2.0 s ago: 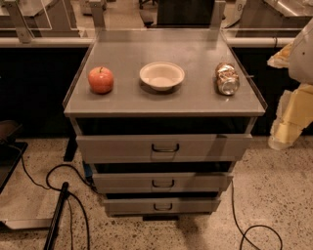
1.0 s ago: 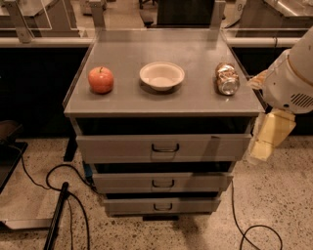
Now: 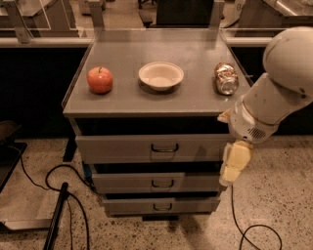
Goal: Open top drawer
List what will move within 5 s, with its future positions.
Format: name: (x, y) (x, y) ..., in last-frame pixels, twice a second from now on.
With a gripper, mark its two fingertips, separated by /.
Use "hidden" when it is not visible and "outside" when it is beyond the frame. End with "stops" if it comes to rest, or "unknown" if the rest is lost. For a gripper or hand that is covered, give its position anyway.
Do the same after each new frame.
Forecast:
gray drawer with handle: (164, 145) (164, 145) (164, 145) (164, 145) (164, 145) (164, 146) (164, 146) (164, 150) stops
robot gripper with yellow fingers: (224, 183)/(218, 118) (216, 185)/(212, 125) (207, 182)/(205, 125) (201, 178)/(204, 124) (201, 177)/(204, 124) (201, 178)/(205, 125) (202, 181)/(206, 128) (207, 187)/(212, 132) (210, 186)/(215, 130) (209, 185)/(214, 130) (202, 180)/(206, 127)

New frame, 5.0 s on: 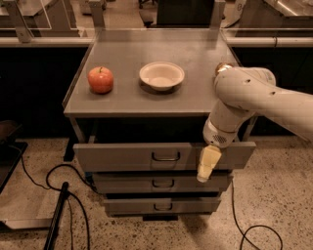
gray drawer with handle: (164, 152) (164, 152) (164, 153) (164, 155) (164, 155) (164, 155) (164, 155) (165, 156) (165, 160) (165, 165) (165, 171)
robot gripper with yellow fingers: (202, 180)/(206, 127) (203, 184)/(205, 130) (209, 192)/(210, 135) (221, 208)/(221, 145) (214, 196)/(215, 136) (206, 183)/(208, 127) (201, 179)/(201, 125) (205, 188)/(206, 132) (211, 196)/(212, 139) (219, 207)/(220, 146) (231, 222)/(230, 156)

